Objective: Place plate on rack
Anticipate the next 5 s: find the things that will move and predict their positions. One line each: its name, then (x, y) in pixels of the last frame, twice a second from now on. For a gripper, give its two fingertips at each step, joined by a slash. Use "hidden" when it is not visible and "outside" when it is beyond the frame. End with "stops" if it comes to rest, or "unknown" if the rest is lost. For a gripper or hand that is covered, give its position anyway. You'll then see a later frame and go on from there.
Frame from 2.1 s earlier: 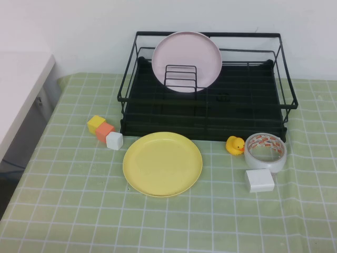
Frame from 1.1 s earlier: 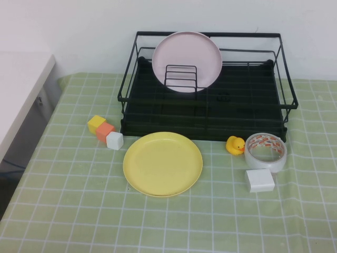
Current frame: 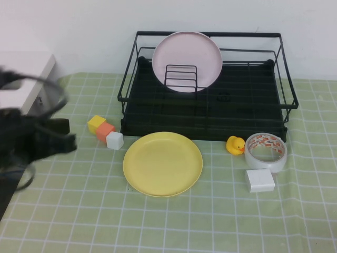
yellow plate: (163, 164) (163, 164) (163, 164) (167, 166) (172, 166) (172, 166) (172, 166) (174, 167) (184, 170) (194, 174) (194, 174)
robot's left gripper: (70, 125)/(70, 125) (89, 151)/(101, 151) (126, 161)/(143, 163) (136, 167)/(139, 167) (140, 125)/(140, 125) (139, 143)/(140, 143) (134, 159)/(152, 161) (143, 162)/(154, 162) (159, 167)/(159, 167) (153, 159)/(153, 159) (163, 162)/(169, 164)
robot's right gripper: outside outside outside outside outside outside (334, 216)/outside (334, 223)/outside (334, 223)/outside outside outside

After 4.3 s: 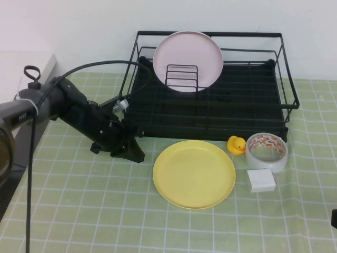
yellow plate: (194, 174) (194, 174) (194, 174) (194, 174) (194, 169) (195, 154) (202, 142) (209, 128) (210, 114) (206, 104) (197, 82)
robot's left gripper: (149, 160)/(150, 160) (161, 164)/(161, 164) (153, 158)/(170, 161) (160, 168)/(172, 169) (173, 172)/(173, 172) (159, 157)/(160, 157) (166, 120)/(166, 120) (167, 101)/(167, 101) (167, 97)/(167, 97) (111, 86)/(128, 86) (31, 91)/(31, 91)
robot's right gripper: (335, 222)/outside outside outside outside outside outside (312, 149)/(330, 147) (269, 87)/(276, 81) (228, 108)/(231, 105) (228, 97)/(230, 93) (216, 23)/(218, 16)

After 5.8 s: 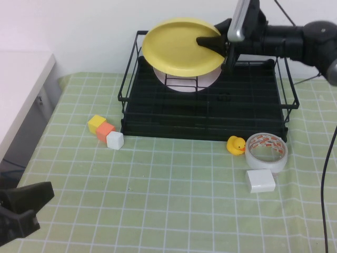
yellow plate: (184, 47) (185, 49) (187, 50) (183, 59) (178, 67) stops
robot's left gripper: (48, 189)/(48, 189) (49, 191)/(49, 191) (49, 190)/(49, 190) (49, 190)/(49, 190) (49, 190)/(49, 190) (42, 197)/(42, 197) outside outside outside stops
robot's right gripper: (198, 41)/(200, 35) (203, 28)/(205, 23) (201, 45)/(204, 40) (201, 48)/(206, 41) (209, 37)/(220, 27) (201, 19)/(202, 18) outside outside outside outside outside

